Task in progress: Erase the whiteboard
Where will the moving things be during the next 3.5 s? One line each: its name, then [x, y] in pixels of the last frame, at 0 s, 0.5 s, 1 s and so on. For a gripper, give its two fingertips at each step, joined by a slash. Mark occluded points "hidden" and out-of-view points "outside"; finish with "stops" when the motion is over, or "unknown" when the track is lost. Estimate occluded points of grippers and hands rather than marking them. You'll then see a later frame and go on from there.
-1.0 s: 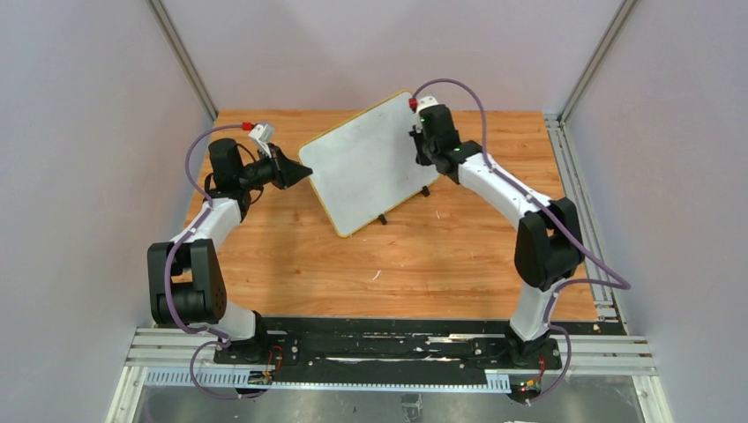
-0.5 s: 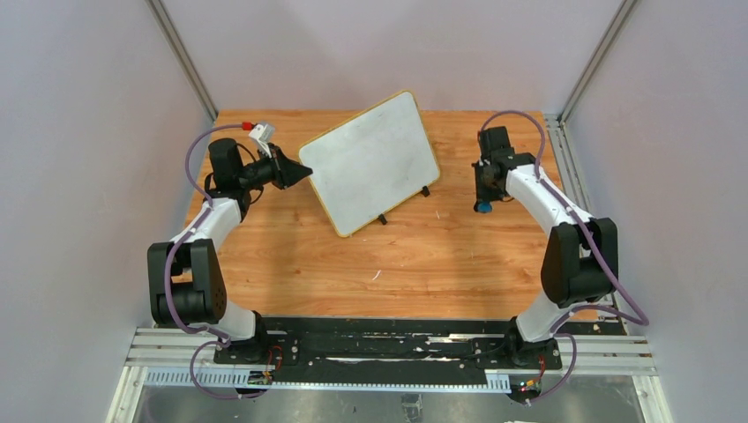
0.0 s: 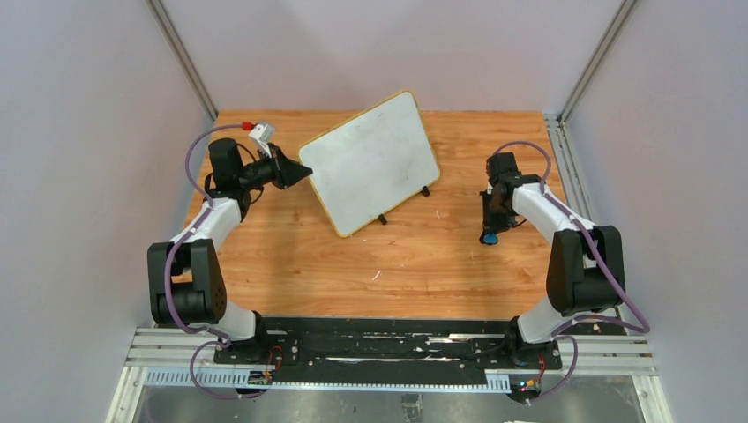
left gripper: [312, 172]/[311, 169] [312, 172]/[311, 169] [312, 172]/[311, 170] [314, 174]/[312, 171] [316, 177]/[310, 172] [310, 181]/[297, 174] [287, 185]/[273, 168] [283, 200]/[273, 181]

